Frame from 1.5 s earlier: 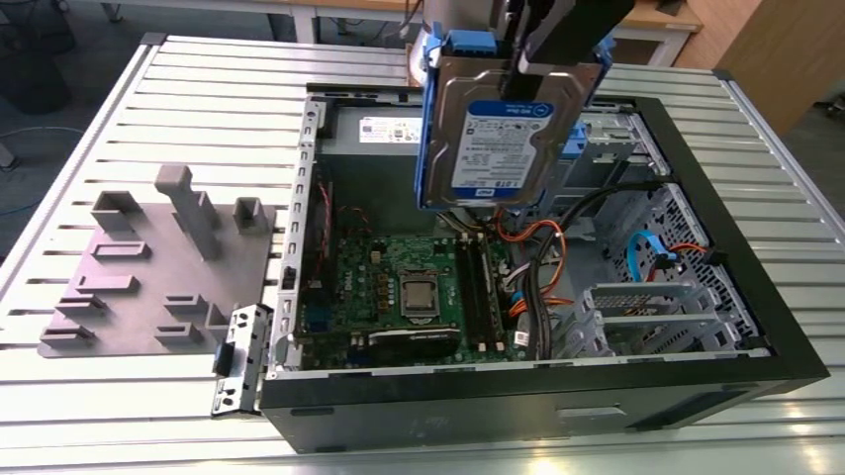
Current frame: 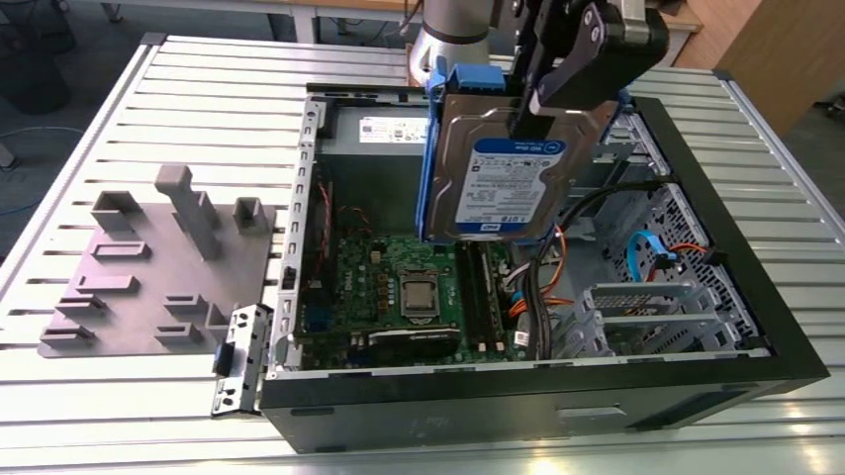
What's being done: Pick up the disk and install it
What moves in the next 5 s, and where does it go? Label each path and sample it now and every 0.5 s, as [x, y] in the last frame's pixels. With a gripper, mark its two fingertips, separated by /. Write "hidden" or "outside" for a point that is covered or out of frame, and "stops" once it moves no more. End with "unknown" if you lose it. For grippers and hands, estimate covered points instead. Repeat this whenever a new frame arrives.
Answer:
hard disk in blue caddy: [511, 161] [513, 174] [516, 186] [518, 199] [520, 211] [537, 214] [555, 217] [572, 220] [589, 222] [616, 224] [644, 225]
black two-finger gripper: [528, 139]/[524, 117] [531, 153]/[526, 131] [533, 167]/[529, 144] [536, 181]/[531, 157] [539, 195]/[533, 170] [559, 198]/[553, 173] [580, 202]/[572, 176] [601, 205]/[592, 180] [622, 208]/[611, 183] [653, 210]/[641, 185] [686, 211]/[674, 186]

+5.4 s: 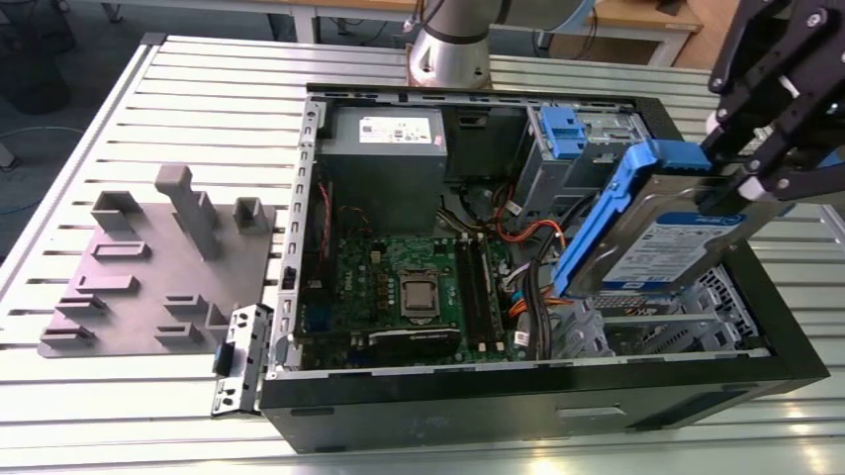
hard disk in blue caddy: [667, 226] [687, 226] [699, 226] [708, 226] [709, 227] [710, 228] [707, 230] [709, 231] [709, 233] [706, 238] [702, 240]
black two-finger gripper: [713, 212]/[700, 187] [736, 213]/[721, 188] [751, 214]/[736, 189] [760, 215]/[746, 190] [762, 217]/[748, 192] [764, 219]/[750, 194] [760, 222]/[746, 197] [762, 223]/[748, 198] [762, 225]/[748, 200] [758, 231]/[743, 206] [754, 234]/[739, 210]

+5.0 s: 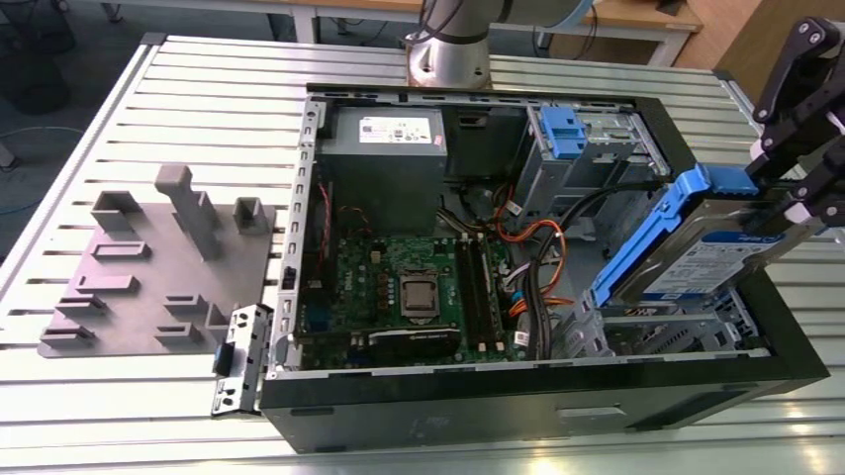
hard disk in blue caddy: [702, 240] [702, 241] [703, 242] [704, 244] [700, 248] [697, 251] [694, 254] [693, 256] [691, 258] stops
black two-finger gripper: [754, 234]/[739, 210] [754, 234]/[739, 211] [754, 236]/[740, 212] [755, 237]/[741, 214] [751, 242]/[736, 218] [746, 246]/[732, 222] [742, 249]/[728, 225] [740, 251]/[726, 227] [738, 253]/[724, 229] [736, 254]/[723, 230] [731, 258]/[718, 235]

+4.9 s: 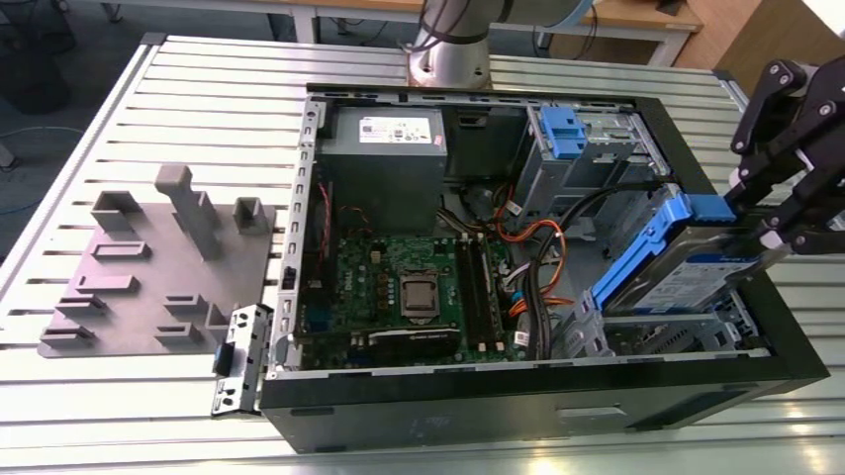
hard disk in blue caddy: [688, 261] [683, 266] [678, 271] [672, 276] [667, 281] [662, 286] [657, 290] [652, 295] [646, 300] [641, 304] [639, 306]
black two-finger gripper: [733, 257]/[720, 234] [726, 262]/[713, 239] [719, 268]/[706, 245] [712, 274]/[699, 252] [704, 280]/[692, 259] [697, 285]/[686, 264] [691, 290]/[680, 269] [684, 295]/[673, 275] [677, 300]/[667, 280] [671, 305]/[661, 286] [668, 307]/[657, 288]

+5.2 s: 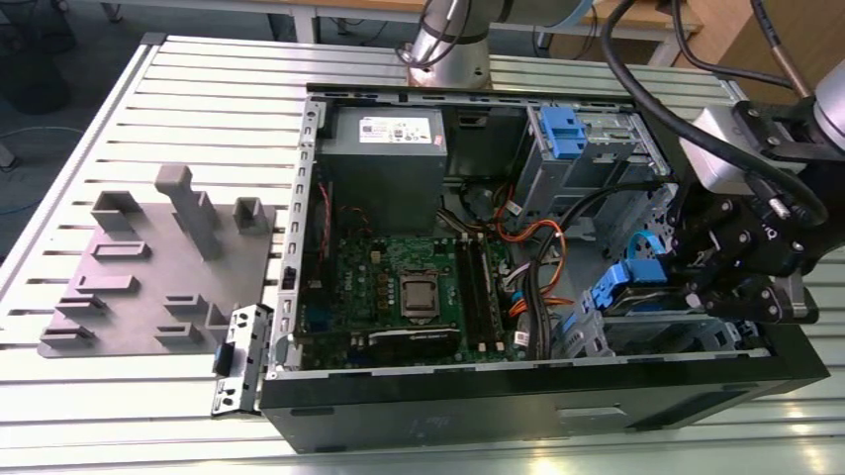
hard disk in blue caddy: [639, 306] [638, 307] [634, 311] [622, 322] stops
black two-finger gripper: [668, 307]/[657, 288] [667, 308]/[656, 288] [666, 310]/[654, 285] [668, 313]/[650, 274] [668, 313]/[650, 273] [668, 313]/[650, 273] [671, 311]/[652, 271] [672, 309]/[654, 269] stops

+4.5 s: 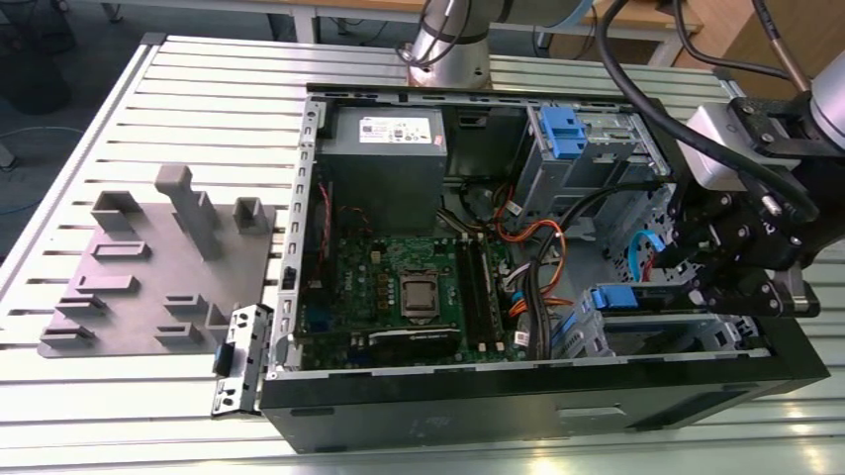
black two-finger gripper: [671, 305]/[652, 265] [670, 302]/[651, 263] [669, 300]/[650, 261] [669, 298]/[650, 259] [671, 296]/[652, 258] [674, 294]/[655, 255] [677, 289]/[659, 251] stops

